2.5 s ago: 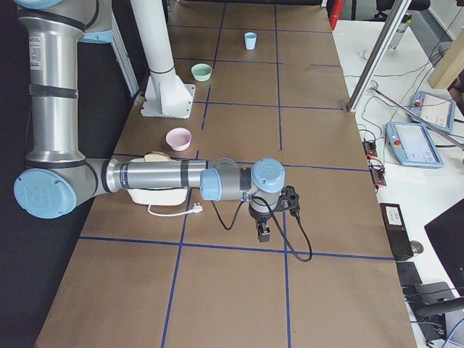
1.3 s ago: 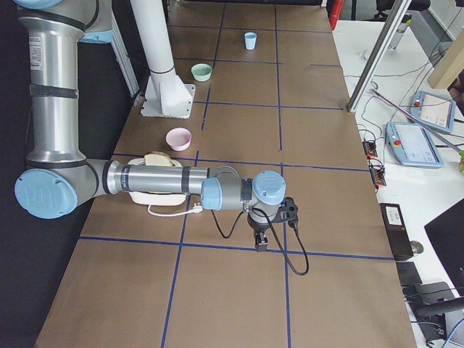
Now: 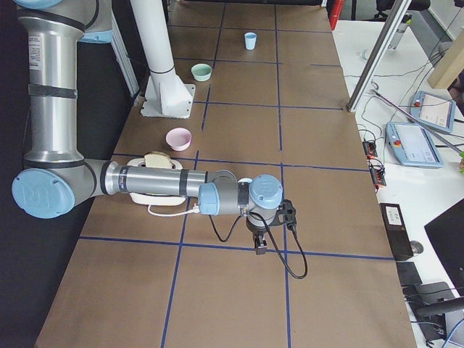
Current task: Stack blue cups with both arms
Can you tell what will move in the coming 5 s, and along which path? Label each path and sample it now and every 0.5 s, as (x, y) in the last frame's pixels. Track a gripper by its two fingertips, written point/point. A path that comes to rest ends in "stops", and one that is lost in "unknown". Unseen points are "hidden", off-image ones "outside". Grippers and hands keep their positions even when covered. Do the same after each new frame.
light blue cup: (250, 41) (250, 41) (250, 41) (250, 41) (252, 42) (253, 42) (254, 45) (257, 68) (253, 77) (249, 86) (244, 95)
robot's left gripper: outside/(264, 4) (267, 1)/(264, 5) (262, 14)/(260, 19) (254, 28)/(252, 33) (249, 32)/(247, 37) (249, 36)/(248, 39) (255, 42)/(255, 42) (256, 66)/(256, 67) (245, 89)/(245, 89) (242, 93)/(242, 93) (246, 86)/(247, 91)
robot's right gripper: (253, 224)/(258, 249) (253, 224)/(257, 249) (253, 223)/(258, 248) (253, 222)/(258, 246) (252, 223)/(257, 247) (251, 225)/(256, 249) (252, 224)/(256, 248) (255, 218)/(261, 241) (255, 215)/(261, 239) (255, 214)/(262, 237) (257, 195)/(261, 217)

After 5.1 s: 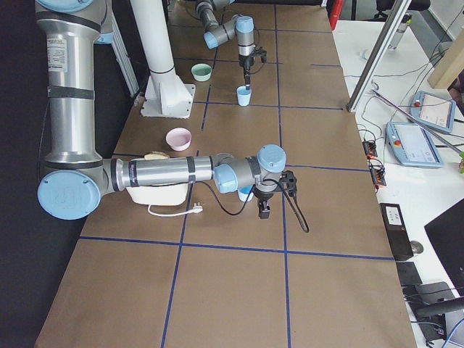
light blue cup: (246, 190) (246, 190) (246, 190) (246, 185) (250, 163) (261, 109) (257, 97) (251, 86) (247, 81) (246, 84) (245, 88)
robot's left gripper: (248, 84)/(248, 90) (256, 72)/(258, 79) (257, 72)/(258, 78) (257, 71)/(258, 77) (262, 64)/(263, 70) (269, 42)/(269, 48) (271, 34)/(270, 39) stops
robot's right gripper: (257, 193)/(261, 215) (251, 186)/(251, 206) (246, 187)/(245, 206) (243, 191)/(242, 200) (248, 174)/(248, 174) (259, 115)/(259, 115) (252, 84)/(251, 85) (246, 83)/(246, 84) (244, 86)/(244, 87) (243, 88)/(243, 88) (241, 89)/(241, 90)

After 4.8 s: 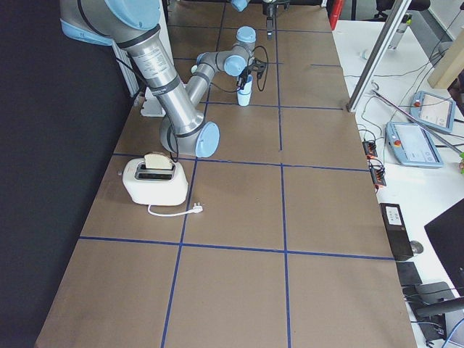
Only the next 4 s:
robot's left gripper: (270, 35)/(269, 40) (270, 35)/(269, 40) (271, 29)/(268, 35) (276, 6)/(271, 12) outside/(272, 3) outside outside/(268, 0) outside/(266, 2) outside/(264, 2)
robot's right gripper: (242, 89)/(242, 89) (243, 85)/(239, 92) (254, 96)/(249, 111) (266, 146)/(266, 163) (263, 186)/(266, 208) (260, 211)/(265, 235) (258, 216)/(263, 241) stops

